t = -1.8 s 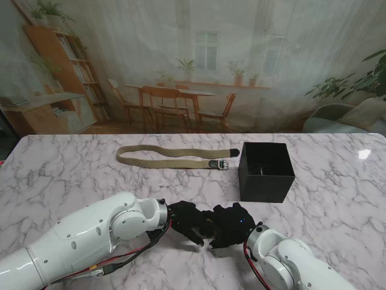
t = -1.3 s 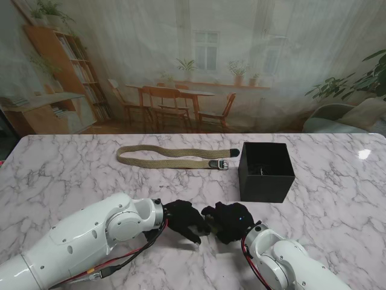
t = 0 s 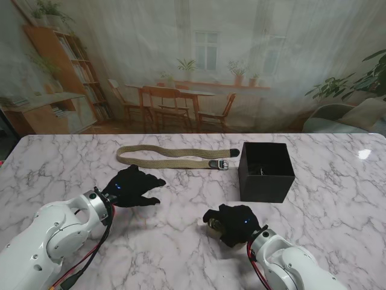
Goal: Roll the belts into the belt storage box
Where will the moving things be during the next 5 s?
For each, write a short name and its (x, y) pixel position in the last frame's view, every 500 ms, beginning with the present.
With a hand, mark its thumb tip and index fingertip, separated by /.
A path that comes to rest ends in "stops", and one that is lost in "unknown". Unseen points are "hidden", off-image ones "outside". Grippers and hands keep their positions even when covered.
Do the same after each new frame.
khaki woven belt: (222, 231) (233, 192) (250, 170) (265, 152) (262, 158) (261, 166) (261, 169) stops
left robot hand: (159, 202)/(164, 183) (142, 190)/(140, 179) (138, 190)/(136, 179) (136, 190)/(133, 180) (136, 190)/(133, 180) (136, 190)/(133, 180) (137, 187)/(135, 176) (138, 182)/(136, 171) (134, 174)/(134, 164) (126, 165)/(129, 150) (128, 168)/(131, 153)
right robot hand: (222, 239)/(205, 219) (234, 202)/(215, 184) (250, 179)/(232, 161) (264, 159)/(248, 142) (262, 165)/(247, 151) (260, 170)/(248, 154) (261, 168)/(251, 147) (263, 166)/(254, 140) (247, 182)/(247, 161) (253, 185)/(254, 164) (254, 185)/(255, 164)

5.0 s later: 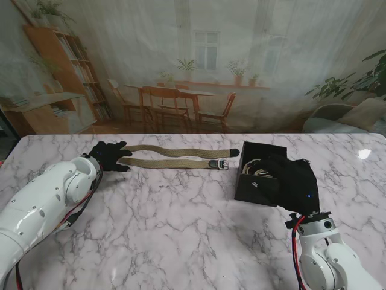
khaki woven belt: (177, 158) (177, 158) (176, 158) (166, 164) (165, 164) (159, 170) (161, 176) (163, 182) (165, 188) (171, 188) (170, 189)
left robot hand: (128, 169)/(131, 153) (128, 173)/(131, 158) (124, 174)/(127, 155) (115, 179)/(118, 167) (115, 179)/(118, 168) (110, 191)/(116, 181) (117, 198)/(123, 189) (125, 206)/(130, 198) (132, 214)/(138, 207) (145, 211)/(151, 204) (144, 211)/(149, 202)
right robot hand: (254, 185)/(255, 164) (252, 185)/(253, 165) (252, 185)/(253, 166) (252, 185)/(253, 166) (252, 185)/(253, 166) (248, 187)/(250, 167) (227, 198)/(227, 174) (204, 208)/(203, 181) (182, 219)/(179, 188) (178, 224)/(169, 199) (176, 230)/(179, 217)

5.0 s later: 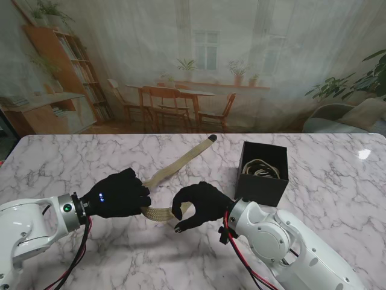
khaki woven belt: (170, 189) (174, 194) (177, 200) (181, 203) (185, 206) (189, 208) (189, 207) (179, 206) (160, 211) (164, 214) (166, 216)
left robot hand: (144, 211)/(149, 202) (144, 210)/(149, 202) (144, 210)/(149, 202) (140, 211)/(146, 204) (137, 218)/(144, 211) (140, 225)/(148, 216) (144, 229)/(157, 215) (125, 217)/(131, 208) (87, 213)/(92, 205) (82, 215)/(86, 206) (79, 216)/(82, 207)
right robot hand: (176, 230)/(179, 217) (174, 230)/(177, 219) (172, 230)/(175, 220) (187, 231)/(185, 221) (206, 234)/(203, 226) (213, 234)/(210, 227) (215, 234)/(212, 226) (220, 231)/(217, 224) (230, 230)/(227, 223) (234, 233)/(232, 224) (239, 235)/(238, 224)

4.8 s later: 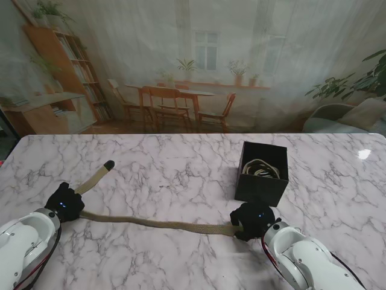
left robot hand: (79, 216)/(82, 207) (78, 216)/(82, 207) (77, 214)/(81, 205) (77, 213)/(81, 202) (78, 211)/(81, 199) (87, 206)/(90, 193) (103, 198)/(106, 184) (122, 196)/(125, 181) (130, 196)/(132, 181) stops
right robot hand: (236, 234)/(235, 224) (243, 237)/(242, 225) (245, 231)/(242, 220) (248, 224)/(243, 214) (255, 220)/(249, 210) (262, 225)/(252, 215) (270, 235)/(253, 226) (269, 243)/(257, 236) (260, 241)/(253, 233) (256, 238)/(242, 226) (252, 237)/(237, 230)

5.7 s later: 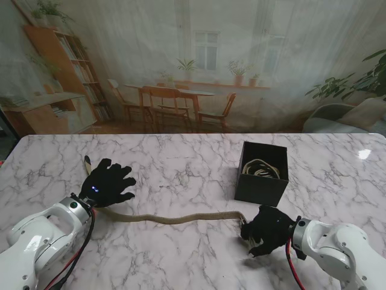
left robot hand: (133, 196)/(134, 182) (133, 196)/(134, 182) (133, 196)/(134, 182) (134, 197)/(135, 183) (134, 197)/(135, 183) (134, 197)/(135, 183) (134, 197)/(135, 183) (137, 202)/(141, 186) (139, 207)/(143, 191) (134, 213)/(138, 202) (119, 214)/(124, 205)
right robot hand: (250, 254)/(244, 236) (253, 249)/(245, 239) (253, 247)/(245, 242) (248, 246)/(242, 239) (244, 243)/(239, 235) (241, 241)/(237, 232) (238, 241)/(235, 232) (240, 239)/(237, 230) (241, 238)/(238, 228) (241, 238)/(238, 228) (243, 234)/(240, 225)

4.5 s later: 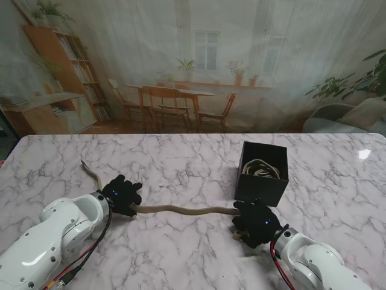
khaki woven belt: (171, 208) (171, 209) (169, 212) (168, 216) (169, 215) (175, 215) (181, 217) (183, 217) (185, 218) stops
left robot hand: (135, 213)/(139, 202) (120, 214)/(125, 205) (125, 214)/(128, 204) (131, 213)/(132, 202) (135, 209)/(137, 198) (143, 205)/(143, 195) stops
right robot hand: (241, 238)/(238, 228) (243, 235)/(240, 225) (238, 232)/(233, 221) (233, 229)/(226, 219) (232, 230)/(226, 225) (233, 244)/(228, 228) (248, 248)/(229, 232) (247, 248)/(231, 234) (244, 248)/(233, 236) (240, 246)/(231, 234) (235, 239)/(220, 224)

